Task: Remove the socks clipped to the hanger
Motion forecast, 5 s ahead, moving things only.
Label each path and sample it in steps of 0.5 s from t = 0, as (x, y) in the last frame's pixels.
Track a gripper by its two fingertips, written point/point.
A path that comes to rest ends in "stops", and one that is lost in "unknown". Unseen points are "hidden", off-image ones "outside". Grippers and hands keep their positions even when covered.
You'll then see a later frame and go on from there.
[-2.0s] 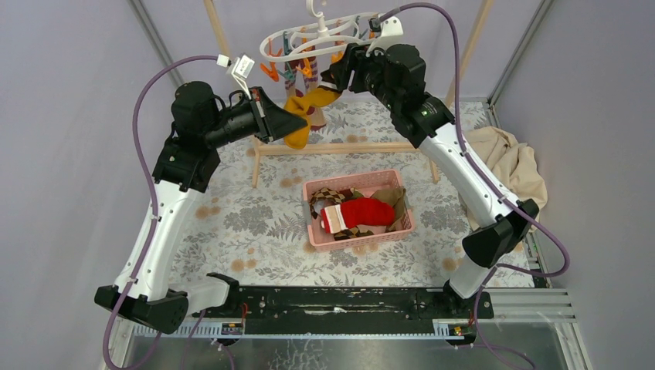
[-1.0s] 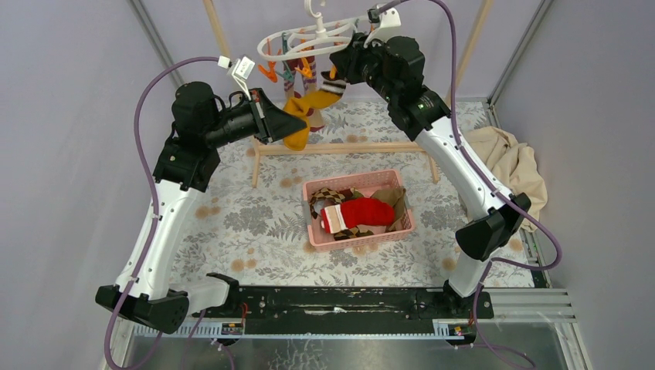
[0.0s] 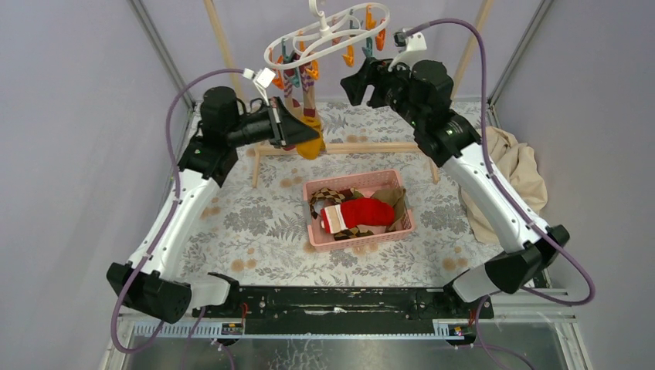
mustard yellow sock: (309, 138) (358, 177) (367, 199) (369, 215) stops
beige striped sock: (309, 96) (310, 91) (308, 94) (306, 97) (307, 92) (308, 100) (310, 103) (300, 101) (293, 100) (299, 102) (306, 105)
beige striped sock: (291, 104) (293, 92) (292, 95) (292, 100) (292, 98) (294, 105) (296, 104) (303, 108) (307, 118) (301, 126) (303, 131)
robot's left gripper: (319, 133)/(319, 133) (369, 174)/(369, 174) (368, 203)/(376, 203) (349, 193)/(370, 196) (305, 172)/(331, 173) (284, 168)/(310, 165) (290, 157)/(314, 151) (305, 143)/(308, 142) (305, 136)/(305, 136) (310, 144)/(310, 144) (314, 148)/(314, 148)
robot's right gripper: (343, 80)/(368, 77) (363, 115)/(388, 113) (367, 139)/(391, 137) (366, 142)/(390, 140) (365, 143)/(389, 142) (365, 146)/(387, 144) (366, 149)/(387, 147) (365, 155)/(386, 153) (351, 155)/(367, 154) (330, 149)/(342, 151) (320, 144)/(325, 146)

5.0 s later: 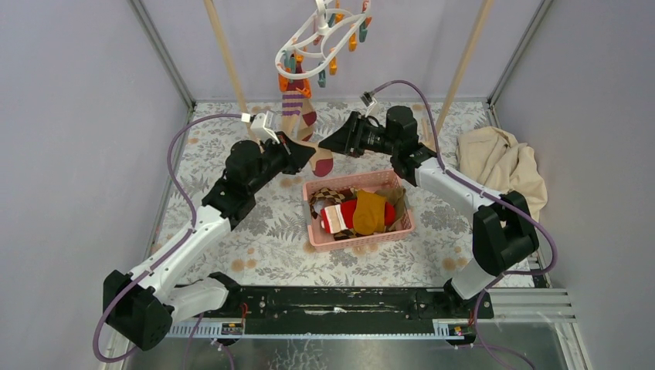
beige striped sock: (303, 131) (306, 132) (312, 132) (318, 129) (320, 129) (319, 128) (314, 129) (294, 136) (285, 136) (289, 130) (294, 120)
robot's left gripper: (314, 148)/(314, 148) (308, 149)/(319, 149) (296, 140)/(311, 140) (276, 137)/(294, 132) (290, 130)/(304, 127) (307, 128)/(310, 127) (298, 117)/(298, 117) (284, 122)/(284, 122) (278, 125)/(278, 125) (290, 131)/(290, 131) (310, 133)/(313, 133)
robot's right gripper: (320, 144)/(325, 146) (321, 147)/(321, 147) (332, 140)/(332, 140) (337, 139)/(337, 139) (337, 140)/(337, 140) (337, 140)/(337, 140) (337, 135)/(339, 136) (345, 110)/(351, 110) (335, 99)/(341, 97) (316, 92)/(321, 90) (315, 77)/(323, 76)

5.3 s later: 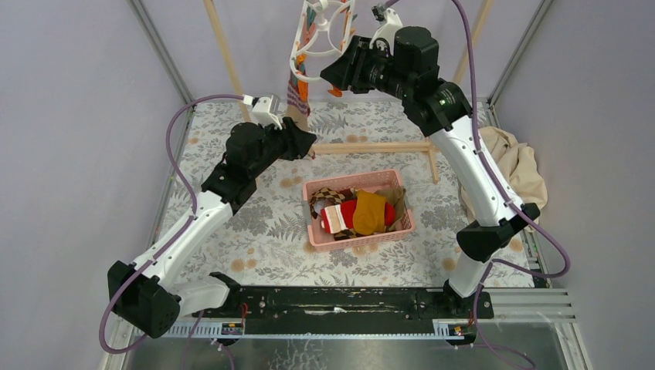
beige striped sock: (300, 102) (305, 101) (305, 101) (309, 106) (330, 122) (358, 115) (336, 118) (344, 121) (331, 118) (354, 112) (368, 109)
beige striped sock: (298, 112) (302, 113) (303, 113) (308, 109) (311, 112) (340, 105) (317, 109) (331, 107) (319, 105) (334, 108) (344, 110)
white clip hanger: (322, 39) (323, 38) (323, 38) (324, 38) (327, 38) (337, 36) (333, 37) (339, 38) (339, 37) (336, 33) (333, 31)
robot's left gripper: (304, 134)/(315, 135) (299, 136)/(311, 137) (293, 137)/(305, 138) (290, 137)/(302, 139) (287, 136)/(299, 137) (286, 136)/(298, 137) (289, 128)/(302, 129) (302, 88)/(315, 89) (325, 75)/(337, 76) (352, 67)/(363, 69) (371, 60)/(382, 63)
robot's right gripper: (321, 73)/(332, 73) (322, 75)/(333, 76) (326, 71)/(334, 73) (341, 64)/(346, 65) (377, 50)/(382, 52) (406, 31)/(414, 35) (412, 36)/(420, 41) (401, 81)/(409, 85) (391, 89)/(400, 93) stops

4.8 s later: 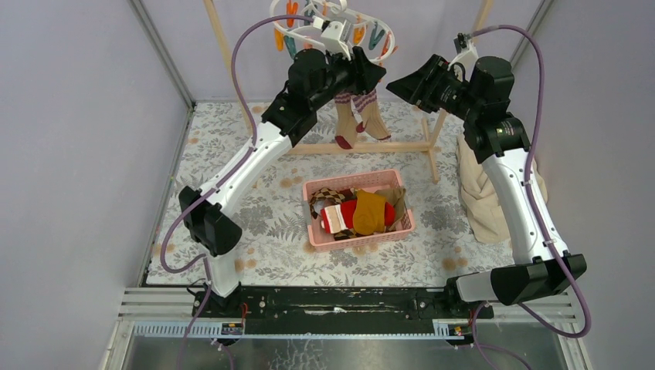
beige striped sock: (369, 108) (364, 111) (359, 113) (353, 114) (350, 114) (351, 115) (345, 124) (345, 132) (345, 129) (347, 132) (348, 134)
beige striped sock: (345, 110) (341, 110) (337, 110) (333, 110) (331, 110) (330, 111) (325, 115) (330, 112) (324, 112) (329, 111) (332, 112)
robot's left gripper: (367, 64)/(378, 66) (373, 58)/(384, 61) (365, 57)/(377, 60) (343, 65)/(358, 69) (275, 108)/(297, 110) (278, 132)/(299, 133) (284, 135)/(305, 136) (293, 128)/(315, 129) (292, 106)/(314, 105) (301, 91)/(318, 88) (310, 83)/(324, 80)
robot's right gripper: (388, 86)/(398, 90) (377, 99)/(389, 101) (339, 150)/(356, 145) (337, 143)/(357, 141) (332, 130)/(345, 129) (357, 117)/(357, 117) (345, 126)/(345, 126) (347, 134)/(347, 134) (353, 136)/(353, 136) (354, 138)/(354, 138) (353, 142)/(353, 142)

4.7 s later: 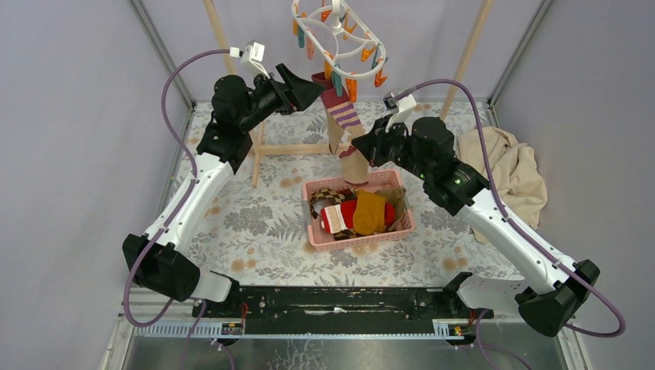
beige striped sock: (348, 134) (349, 134) (350, 134) (350, 135) (351, 136) (351, 137) (350, 136) (350, 136) (350, 139) (353, 158) (355, 177)
robot's left gripper: (305, 87)/(321, 84) (317, 81)/(331, 79) (329, 82)/(344, 81) (331, 77)/(350, 77) (334, 77)/(352, 79) (336, 77)/(347, 80) (338, 76)/(347, 79) (338, 74)/(346, 77) stops
robot's right gripper: (354, 140)/(354, 140) (353, 142)/(353, 142) (353, 143)/(353, 143) (354, 146)/(354, 146) (353, 147)/(353, 147) (355, 149)/(355, 149) (354, 149)/(354, 149) (354, 149)/(354, 149) (354, 149)/(354, 149) (354, 149)/(354, 149) (357, 156)/(357, 156)

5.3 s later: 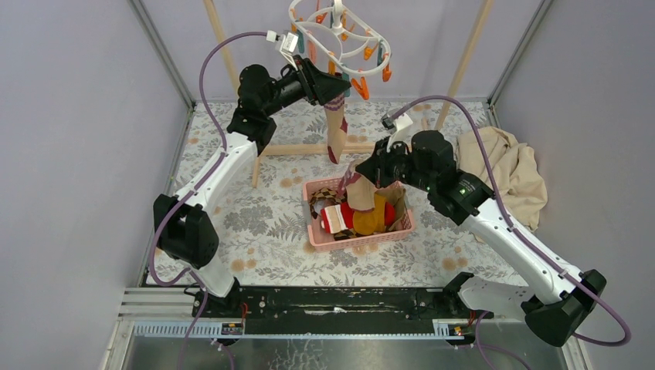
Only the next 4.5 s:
beige striped sock: (356, 187) (357, 198) (357, 208) (357, 218) (351, 221) (350, 220) stops
robot's left gripper: (339, 76)/(346, 78) (330, 90)/(344, 94) (323, 104)/(338, 108) (310, 128)/(327, 133) (303, 147)/(320, 152) (302, 156)/(319, 160) (301, 158)/(318, 162) (297, 164)/(316, 167) (289, 180)/(308, 183) (283, 199)/(302, 203)
robot's right gripper: (357, 167)/(357, 167) (359, 184)/(359, 184) (359, 195)/(359, 195) (355, 202)/(355, 202) (349, 210)/(349, 210) (346, 208)/(346, 208) (348, 193)/(354, 191) (354, 203)/(373, 197) (363, 203)/(390, 196) (383, 216)/(409, 214)

